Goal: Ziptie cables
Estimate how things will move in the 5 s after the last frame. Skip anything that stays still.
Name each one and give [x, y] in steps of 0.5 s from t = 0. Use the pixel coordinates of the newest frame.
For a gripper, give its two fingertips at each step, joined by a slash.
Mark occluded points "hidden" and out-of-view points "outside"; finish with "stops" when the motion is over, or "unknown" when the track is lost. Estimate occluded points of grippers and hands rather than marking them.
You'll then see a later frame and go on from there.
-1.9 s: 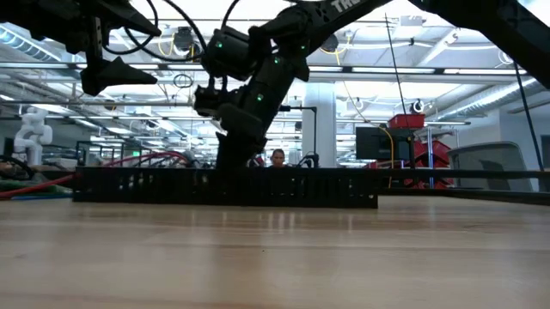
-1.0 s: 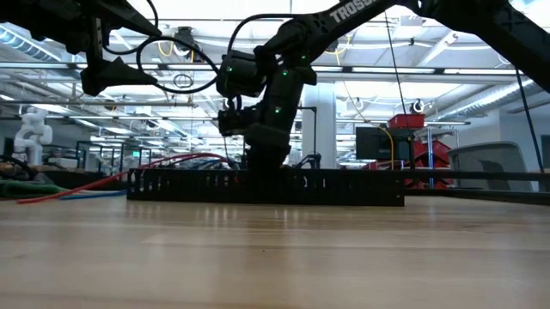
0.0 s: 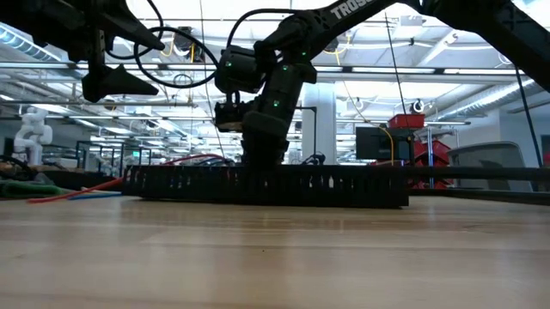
black slotted cable tray: [265, 185] [261, 185] [255, 186] [253, 185] [257, 188] [248, 188] [252, 188] stops
red cable: [142, 174] [142, 175] [141, 177] [143, 180] [151, 184] stops
blue cable: [163, 182] [163, 183] [163, 184] [163, 185] [168, 187] stops
black zip tie: [210, 107] [203, 120] [192, 135] [185, 135] [172, 146] [163, 142] [162, 143] [161, 144] [160, 144] [146, 144] [144, 143]
robot's left gripper: [160, 93]/[166, 51] [162, 100]/[173, 63] [154, 161]/[173, 138] [176, 157]/[187, 114] [158, 177]/[167, 140] [161, 190]/[170, 157] [173, 196]/[182, 163] [175, 195]/[184, 162] [163, 131]/[146, 74] [132, 107]/[121, 52] [127, 110]/[118, 56]
robot's right gripper: [248, 196]/[250, 197] [243, 194]/[243, 194] [235, 192]/[235, 192] [230, 189]/[230, 190] [222, 187]/[222, 187] [211, 178]/[212, 178] [226, 178]/[226, 178] [226, 150]/[227, 150] [229, 132]/[242, 140] [207, 143]/[231, 162] [201, 151]/[225, 171]

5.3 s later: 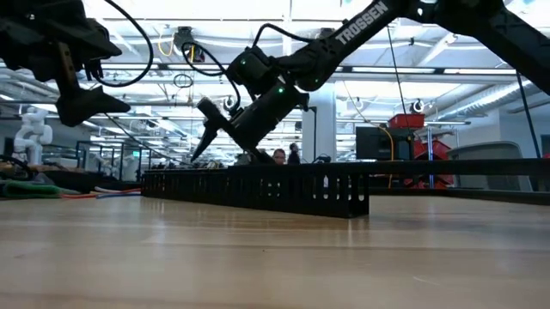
black slotted cable tray: [255, 188] [255, 188] [257, 188] [253, 188] [255, 188] [258, 188] [263, 188] stops
red cable: [155, 186] [155, 186] [153, 183] [136, 160] [134, 177] [130, 182] [134, 186] stops
blue cable: [173, 188] [173, 188] [173, 185] [150, 160] [145, 179] [142, 184] [147, 187] stops
black cable: hidden hidden [191, 167] [155, 144] [156, 152] [156, 156] [159, 158] [162, 160] stops
yellow cable: [168, 187] [168, 187] [167, 184] [144, 158] [150, 173] [153, 177] [158, 179] stops
white cable: [172, 187] [172, 187] [169, 183] [148, 155] [156, 168] [159, 175] [164, 179] stops
black zip tie: [143, 142] [143, 146] [141, 149] [125, 158] [113, 163] [134, 164] [161, 160] [176, 150] [181, 141] [178, 127] [164, 114]
robot's left gripper: [128, 110]/[120, 57] [125, 118]/[118, 67] [128, 120]/[124, 72] [132, 120]/[131, 75] [135, 120]/[136, 77] [135, 120]/[136, 78] [135, 121]/[137, 79] [133, 125]/[136, 85] [134, 131]/[139, 96] [135, 131]/[139, 96] [131, 136]/[136, 104]
robot's right gripper: [193, 158]/[217, 180] [197, 163]/[212, 177] [199, 165]/[200, 167] [183, 132]/[184, 133] [192, 154]/[193, 155] [189, 167]/[199, 171] [186, 167]/[208, 176] [187, 161]/[208, 171] [197, 154]/[217, 162] [203, 136]/[223, 142] [259, 132]/[269, 135]

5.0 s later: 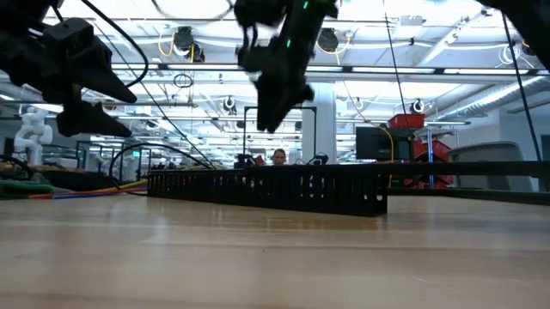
red cable: [137, 186] [137, 186] [137, 186] [139, 186] [146, 187] [153, 187] [160, 187] [165, 188] stops
blue cable: [150, 187] [150, 187] [150, 187] [151, 187] [158, 187] [165, 186] [170, 186] [174, 186] stops
black cable: [163, 162] [163, 162] [163, 162] [165, 162] [171, 163] [177, 164] [179, 164] [183, 165] stops
yellow cable: [162, 178] [162, 178] [162, 178] [162, 178] [165, 178] [168, 178] [170, 179] stops
white cable: [167, 179] [167, 179] [167, 179] [168, 180] [172, 180] [177, 181] [180, 181] stops
black zip tie: [164, 114] [164, 114] [164, 114] [171, 114] [205, 111] [238, 109] [250, 110] [256, 112] [260, 113] [258, 112] [254, 111]
robot's left gripper: [131, 136]/[136, 104] [125, 143]/[129, 114] [123, 144]/[129, 111] [123, 144]/[130, 111] [126, 143]/[134, 112] [128, 142]/[138, 112] [141, 125]/[154, 93] [180, 123]/[197, 96] [221, 83]/[234, 61] [243, 109]/[248, 78] [198, 145]/[211, 133]
robot's right gripper: [259, 132]/[269, 135] [266, 106]/[266, 107] [262, 149]/[262, 149] [314, 191]/[314, 191] [329, 195]/[329, 195] [331, 191]/[331, 191] [334, 190]/[334, 190] [335, 184]/[335, 184] [331, 159]/[331, 159] [327, 107]/[328, 107] [327, 111]/[327, 111]

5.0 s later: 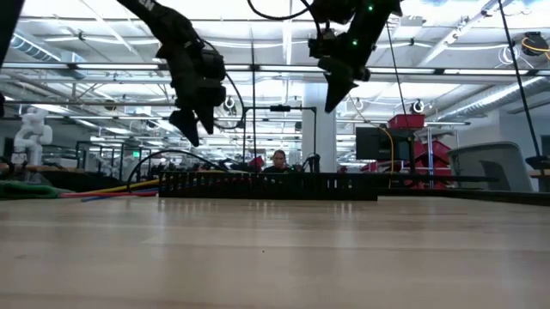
robot's left gripper: [198, 145]/[211, 133] [203, 148]/[214, 141] [209, 165]/[219, 153] [211, 166]/[217, 158] [218, 162]/[220, 160] [217, 167]/[221, 159] [223, 174]/[228, 167] [213, 175]/[217, 169] [209, 186]/[213, 181] [199, 179]/[201, 177] [192, 177]/[192, 177]
robot's right gripper: [327, 111]/[327, 111] [338, 87]/[339, 88] [336, 79]/[337, 79] stops

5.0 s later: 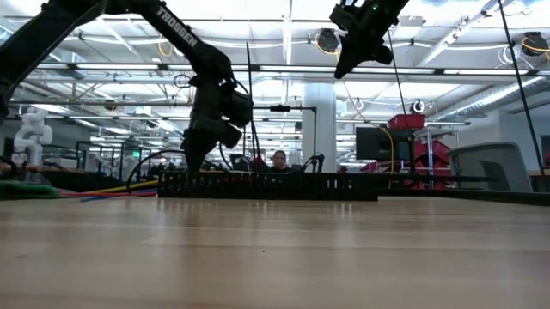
robot's left gripper: [192, 177]/[192, 177] [181, 170]/[181, 170] [176, 133]/[179, 131] [146, 166]/[154, 165] [151, 183]/[157, 183] [148, 193]/[153, 195] [155, 182]/[161, 183] [154, 187]/[160, 187] [152, 194]/[157, 195] [152, 195]/[155, 195] [157, 191]/[157, 191]

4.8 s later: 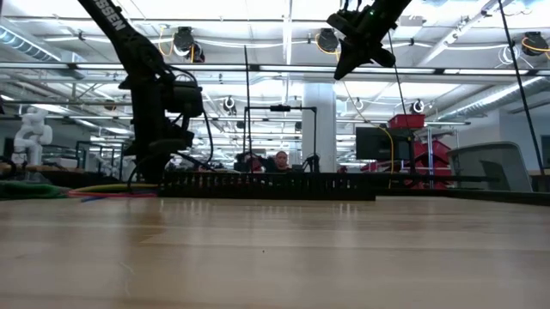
robot's left gripper: [155, 193]/[155, 193] [161, 186]/[161, 186] [159, 171]/[159, 171] [150, 169]/[150, 169] [128, 181]/[128, 181] [127, 158]/[127, 158] [152, 160]/[152, 160] [152, 178]/[152, 178] [157, 182]/[157, 182] [117, 181]/[117, 181] [156, 126]/[156, 126]

